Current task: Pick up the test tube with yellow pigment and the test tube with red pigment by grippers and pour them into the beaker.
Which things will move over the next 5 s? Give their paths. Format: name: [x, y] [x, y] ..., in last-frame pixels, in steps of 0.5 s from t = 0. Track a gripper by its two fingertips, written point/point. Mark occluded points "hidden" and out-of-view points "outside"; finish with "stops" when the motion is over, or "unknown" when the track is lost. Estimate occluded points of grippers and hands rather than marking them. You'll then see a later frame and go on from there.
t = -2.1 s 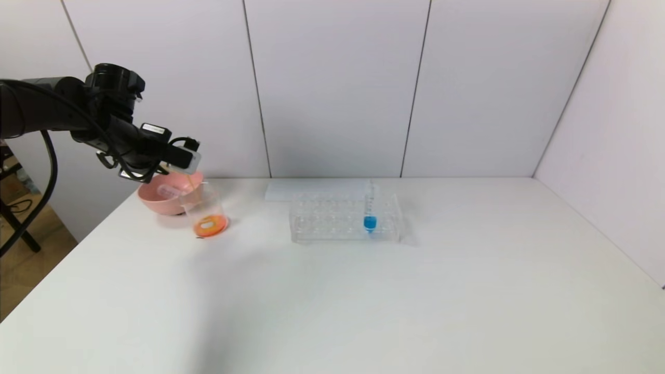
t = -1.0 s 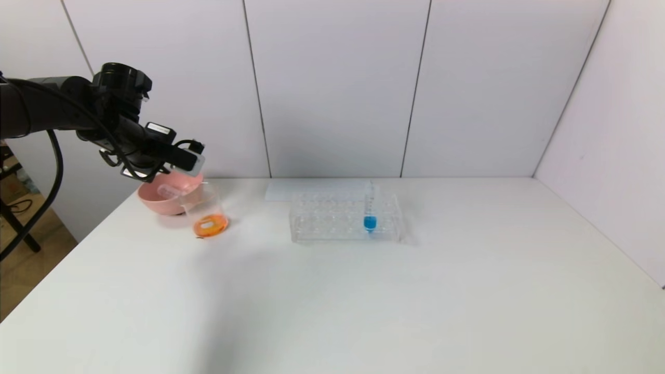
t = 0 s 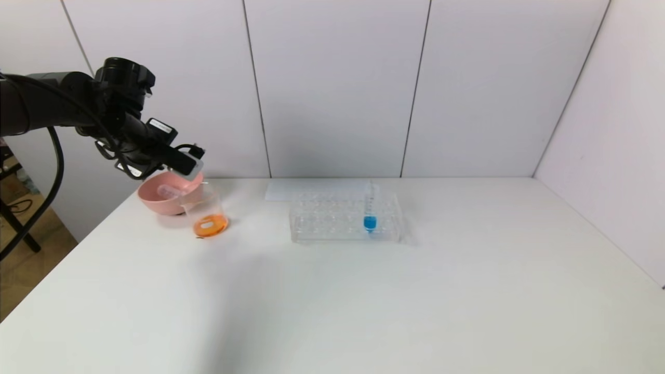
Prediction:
clear test tube: [180, 170] [180, 170] [180, 169] [180, 169] [179, 168] [177, 167] [165, 163] [151, 158] [141, 143] [131, 128] [131, 122]
robot's left gripper: [169, 157]/[163, 165] [171, 152]/[165, 161] [171, 152]/[165, 161] [170, 152]/[164, 161] [170, 152]/[164, 161] [168, 151]/[162, 159] [156, 150]/[152, 160] [154, 157]/[153, 167] [146, 141]/[150, 151] [131, 119]/[139, 128] [129, 111]/[139, 115]

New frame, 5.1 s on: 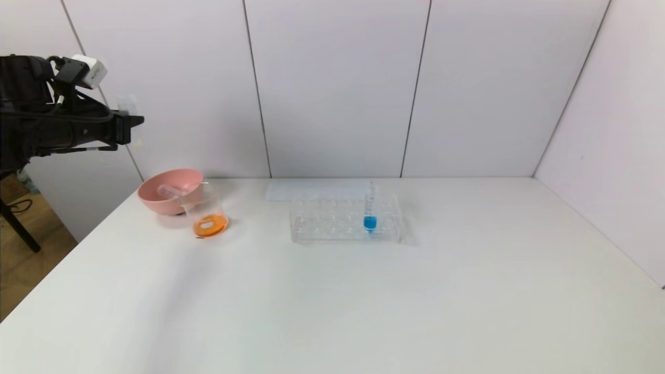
clear test tube: [131, 121] [143, 154] [160, 172] [167, 180] [169, 182] [170, 182] [171, 182] [171, 183] [173, 191] stops
robot's left gripper: [128, 116]/[139, 119] [138, 147]/[147, 146] [154, 161]/[163, 161] [161, 171]/[170, 171] [165, 172]/[173, 172] [165, 174]/[174, 174] [167, 173]/[175, 173] [167, 174]/[175, 174] [162, 175]/[180, 175] [152, 173]/[189, 174] [146, 167]/[184, 168]

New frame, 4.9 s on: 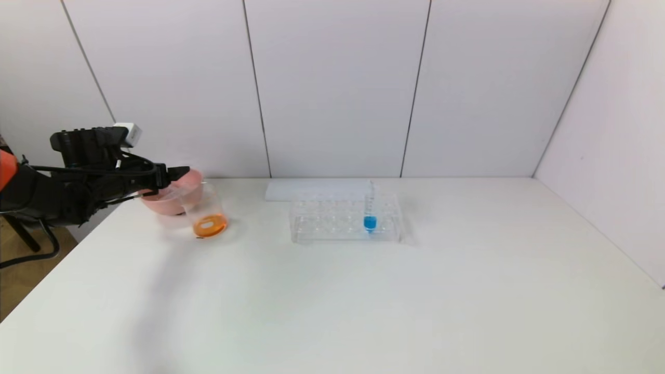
robot's left gripper: [147, 168]/[185, 169] [114, 156]/[159, 157] [31, 135]/[96, 140] outside/[63, 143] outside/[13, 183] outside outside outside outside outside outside

